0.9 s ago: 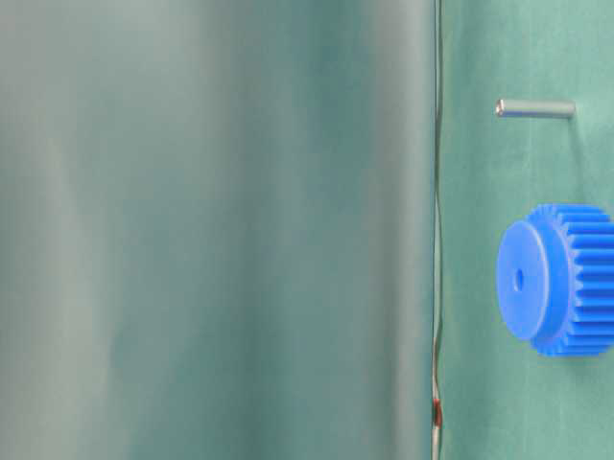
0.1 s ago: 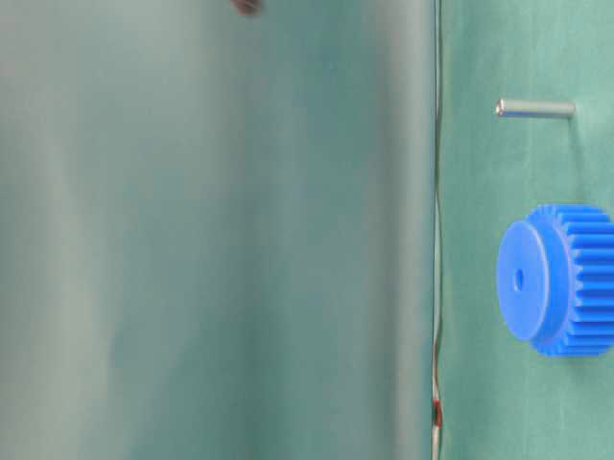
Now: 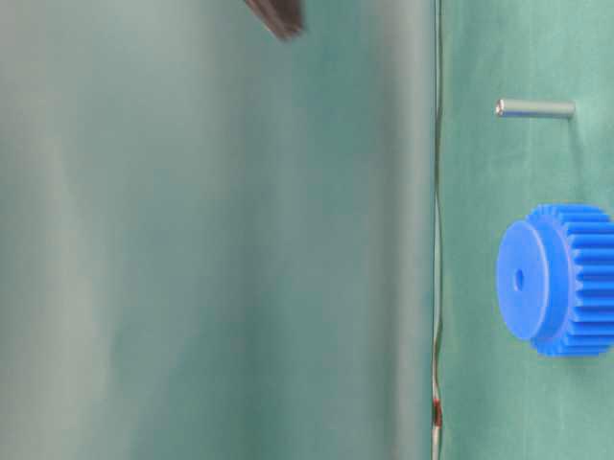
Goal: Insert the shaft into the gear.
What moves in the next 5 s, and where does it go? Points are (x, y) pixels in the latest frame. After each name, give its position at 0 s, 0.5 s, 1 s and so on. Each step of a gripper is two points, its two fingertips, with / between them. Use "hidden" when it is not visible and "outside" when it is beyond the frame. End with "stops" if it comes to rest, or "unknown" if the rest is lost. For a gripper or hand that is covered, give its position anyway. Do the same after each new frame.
silver metal shaft: (535, 109) (535, 109) (535, 109) (535, 109) (534, 108) (461, 126) (436, 214) (455, 272) (493, 279) (519, 279) (535, 280)
black robot gripper: (296, 32)/(285, 37) (426, 79)/(401, 78) (514, 115)/(480, 110) (526, 124)/(500, 122) (520, 122)/(509, 123) (445, 140)/(436, 140) (420, 229)/(412, 228) (439, 290)/(431, 287) (476, 299)/(468, 296) (501, 298)/(494, 295) (513, 304)/(506, 302)

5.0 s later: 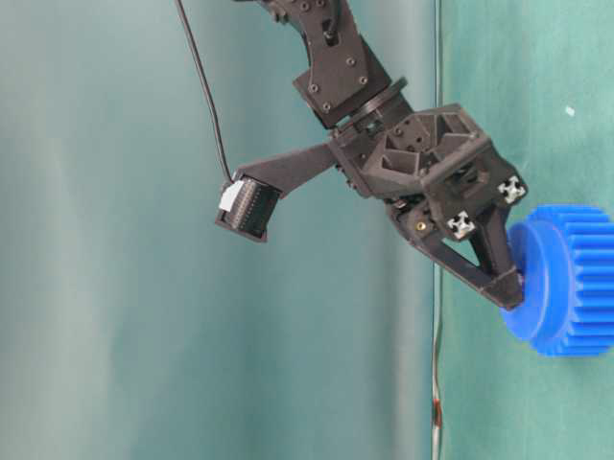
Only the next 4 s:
black robot gripper: (515, 304)/(508, 302) (433, 294)/(425, 292) (345, 281)/(337, 278) (213, 134)/(205, 134) outside outside outside outside outside

